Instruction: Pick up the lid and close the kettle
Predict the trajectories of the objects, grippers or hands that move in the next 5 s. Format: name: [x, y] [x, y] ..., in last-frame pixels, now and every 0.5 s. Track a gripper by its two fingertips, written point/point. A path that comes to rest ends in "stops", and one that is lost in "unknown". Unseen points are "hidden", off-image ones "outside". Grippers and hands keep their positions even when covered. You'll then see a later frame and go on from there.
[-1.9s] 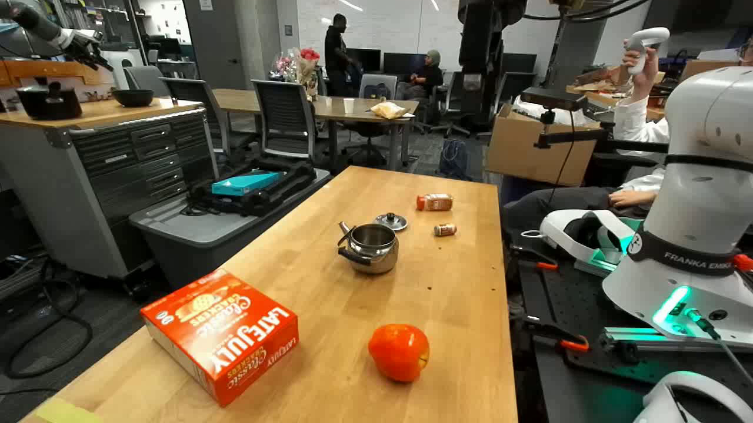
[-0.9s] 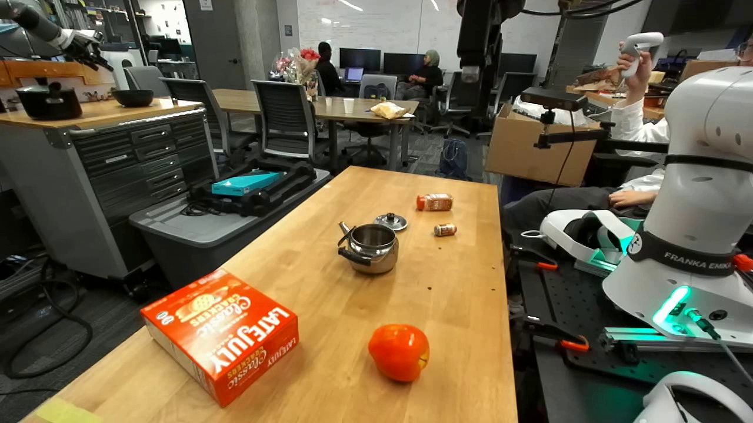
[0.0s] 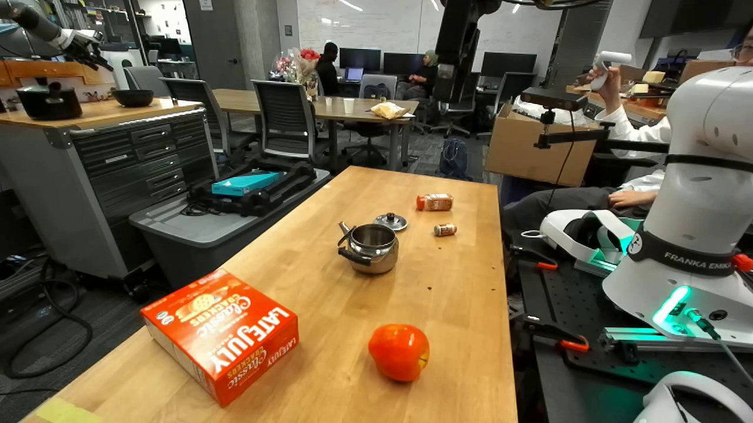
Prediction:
gripper: [451, 102]/[442, 99] [425, 82]/[414, 76] [407, 43]/[391, 28] [397, 42]/[377, 27] [392, 56]/[370, 40] [392, 57]/[370, 41] [392, 57]/[370, 41] [394, 72]/[371, 61] [398, 89]/[375, 84] [402, 115]/[379, 115] [398, 146]/[376, 150]

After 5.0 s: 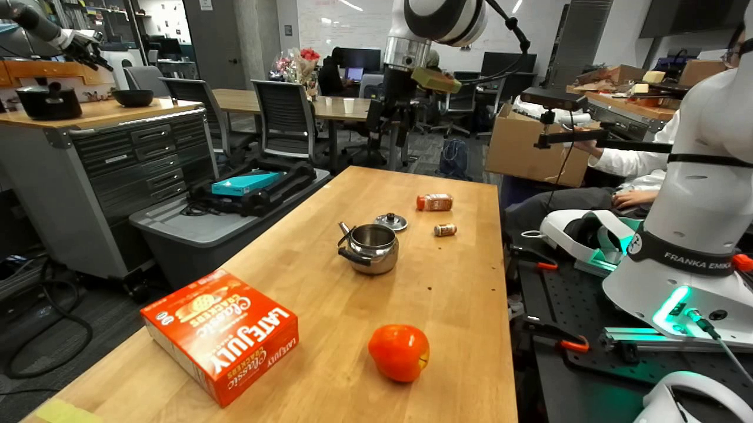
gripper: [398, 146]/[376, 150] [399, 164]/[377, 168] [405, 171]/[382, 176] [408, 179]/[385, 184] [408, 188]/[385, 194] [407, 196]/[384, 203] [405, 201]/[383, 208] [404, 204]/[382, 212] [404, 206]/[382, 214] stops

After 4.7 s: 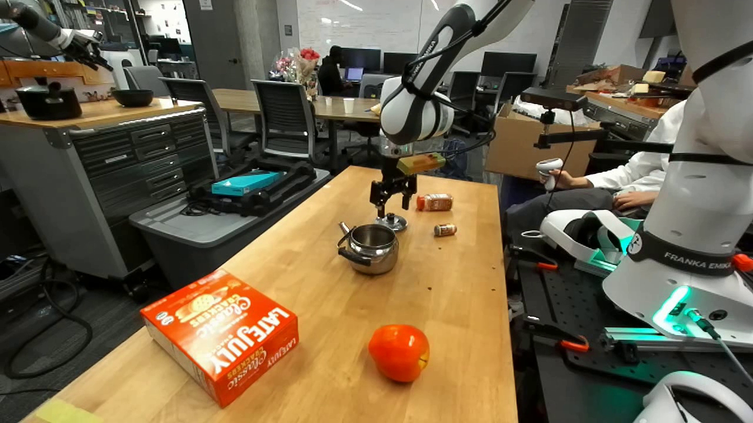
metal kettle lid: [391, 222] [392, 222] [393, 222] [390, 217] [385, 208] [381, 202] [381, 206] [380, 210] [382, 216] [385, 224] [381, 224]
gripper: [404, 209]/[382, 217] [405, 210]/[383, 219] [400, 214]/[386, 220] [395, 216]/[389, 219] [392, 212]/[385, 215] [383, 192]/[376, 194] [381, 182]/[374, 184] [383, 199]/[377, 202] [386, 211]/[380, 215] stops

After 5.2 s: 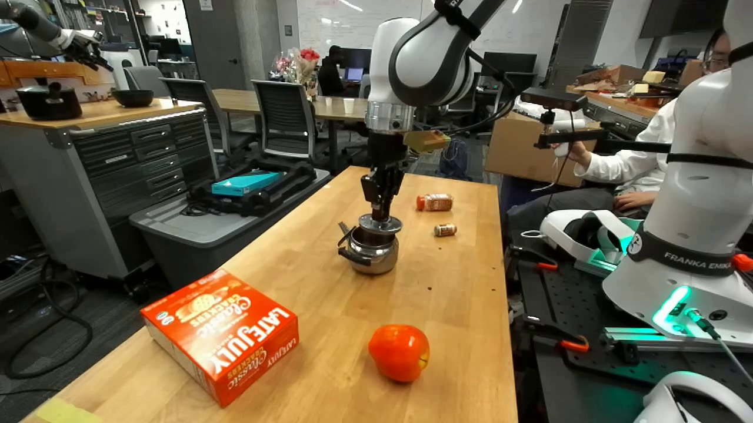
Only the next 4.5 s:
gripper: [384, 215]/[377, 219] [380, 214]/[374, 218] [379, 223]/[372, 227] [375, 226]/[369, 230] [377, 223]/[371, 227] [381, 217]/[369, 227] [379, 194]/[357, 206] [385, 158]/[365, 164] [405, 119]/[390, 120] [411, 116]/[398, 117]

